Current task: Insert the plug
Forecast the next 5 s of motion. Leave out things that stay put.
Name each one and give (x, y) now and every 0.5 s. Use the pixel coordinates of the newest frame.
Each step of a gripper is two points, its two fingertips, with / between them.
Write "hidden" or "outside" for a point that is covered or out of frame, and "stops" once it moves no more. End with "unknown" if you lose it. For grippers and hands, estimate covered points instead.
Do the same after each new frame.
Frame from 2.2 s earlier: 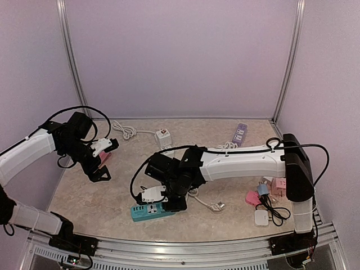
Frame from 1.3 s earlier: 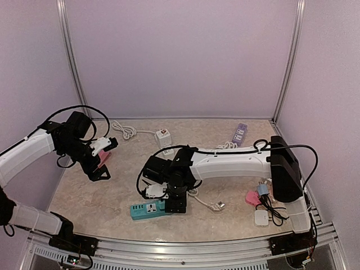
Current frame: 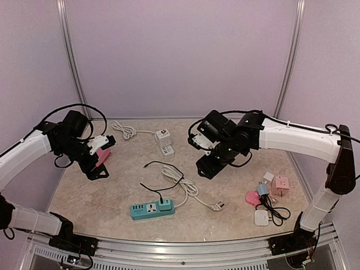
white charger with pink cable: (268, 178) (268, 178) (267, 178) hidden (214, 115) hidden hidden hidden (118, 96) (115, 92) (119, 108)
robot's left gripper: (97, 159)/(107, 176) (97, 160)/(107, 177) (97, 161)/(107, 178) (97, 160)/(107, 178) (95, 114)/(105, 131) (120, 110)/(127, 124) (131, 121)/(135, 128) (131, 125)/(133, 127) (113, 96)/(115, 99) (108, 94)/(110, 101) (114, 112)/(116, 117)
robot's right gripper: (201, 173)/(212, 164) (257, 171)/(271, 173) (262, 175)/(276, 179) (257, 173)/(264, 175) (192, 113)/(201, 108) (133, 133)/(140, 122) (130, 131)/(137, 120) (126, 138)/(143, 113) (172, 91)/(190, 81) (156, 70)/(168, 79) (136, 99)/(148, 106)

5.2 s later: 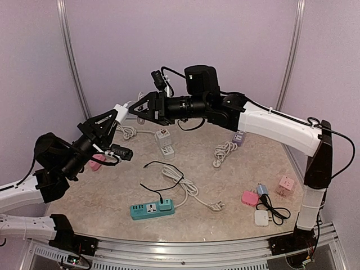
white charger with pink cable: (120, 113) (119, 113) (118, 114) (120, 120) (128, 153) (138, 200) (141, 200) (140, 195) (140, 189) (139, 186) (138, 184)
robot's left gripper: (115, 112)/(117, 116) (115, 112)/(117, 116) (115, 114)/(117, 118) (113, 113)/(117, 121) (94, 122)/(99, 145) (83, 145)/(99, 168) (118, 176)/(121, 201) (134, 183)/(136, 201) (138, 189)/(139, 194) stops
robot's right gripper: (130, 110)/(139, 115) (122, 114)/(124, 117) (117, 114)/(121, 118) (118, 116)/(120, 118) (131, 140)/(134, 137) (138, 203)/(138, 197) (141, 202)/(141, 196) (142, 196)/(141, 189) (139, 194)/(138, 187) (137, 187)/(136, 174) (142, 192)/(140, 182)

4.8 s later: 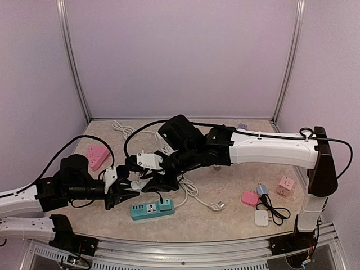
white charger with pink cable: (138, 184) (137, 184) (136, 185) (136, 186) (137, 186) (143, 190) (146, 197) (148, 205) stops
robot's left gripper: (137, 186)/(138, 192) (137, 186)/(138, 193) (136, 186)/(138, 192) (136, 188)/(137, 194) (133, 181)/(138, 198) (115, 157)/(126, 178) (95, 152)/(109, 162) stops
robot's right gripper: (143, 191)/(141, 179) (139, 190)/(138, 183) (137, 190)/(136, 181) (137, 191)/(137, 184) (138, 190)/(138, 184) (143, 193)/(143, 186) (147, 208)/(147, 201) (149, 208)/(148, 202) (151, 208)/(151, 202) (150, 206)/(150, 199) (152, 214)/(153, 201)

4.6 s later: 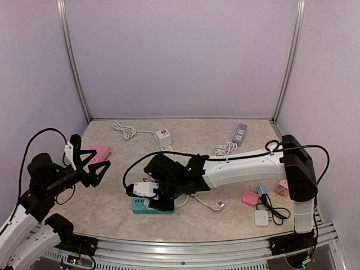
robot's left gripper: (96, 152)/(109, 162) (96, 152)/(110, 163) (98, 153)/(111, 165) (113, 165)/(121, 178) (129, 185)/(136, 200) (129, 184)/(136, 199) (139, 193)/(144, 208) (144, 192)/(148, 207) (147, 193)/(150, 205) (149, 199)/(150, 204) (151, 202)/(152, 208)
robot's right gripper: (151, 207)/(151, 199) (152, 214)/(152, 201) (150, 208)/(150, 194) (160, 205)/(161, 191) (176, 196)/(180, 185) (178, 196)/(183, 185) (172, 202)/(175, 190) (168, 202)/(169, 190) (166, 203)/(167, 197) (166, 205)/(166, 200) (165, 207)/(164, 201)

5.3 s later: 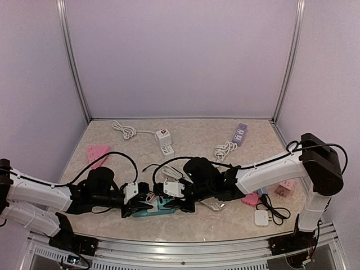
teal power strip: (154, 208) (153, 208) (152, 208) (152, 208) (150, 205) (148, 184) (151, 159) (153, 152) stops
teal charger with black cable: (164, 204) (164, 204) (163, 204) (163, 204) (162, 201) (158, 182) hidden (157, 151) stops
white charger with pink cable: (151, 205) (150, 206) (149, 206) (149, 206) (147, 203) (145, 180) (147, 154) (149, 146) stops
robot's left gripper: (151, 201)/(152, 206) (149, 200)/(150, 206) (149, 202)/(150, 208) (147, 202)/(149, 221) (137, 181)/(142, 208) (95, 146)/(112, 164) (85, 136)/(104, 150) (85, 135)/(104, 149) (87, 137)/(105, 150) (87, 145)/(105, 157) (87, 150)/(105, 161)
robot's right gripper: (166, 208)/(166, 202) (167, 208)/(167, 202) (166, 208)/(165, 202) (166, 207)/(166, 201) (165, 205)/(165, 199) (157, 187)/(159, 182) (157, 155)/(161, 151) (160, 165)/(171, 155) (176, 125)/(193, 117) (231, 125)/(249, 127) (231, 135)/(247, 138)

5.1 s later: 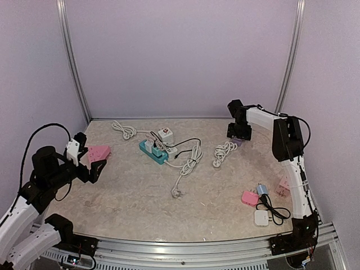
purple power strip: (240, 134) (228, 132) (194, 121) (179, 148) (168, 179) (159, 198) (152, 213) stops
robot's right gripper: (233, 137)/(246, 139) (239, 127)/(248, 127) (203, 117)/(211, 107) (183, 163)/(186, 151) (170, 208)/(169, 196) (163, 222)/(161, 207) (158, 202)/(164, 176) (200, 151)/(222, 147) (232, 180)/(255, 180) (244, 184)/(266, 187) (259, 186)/(278, 192)

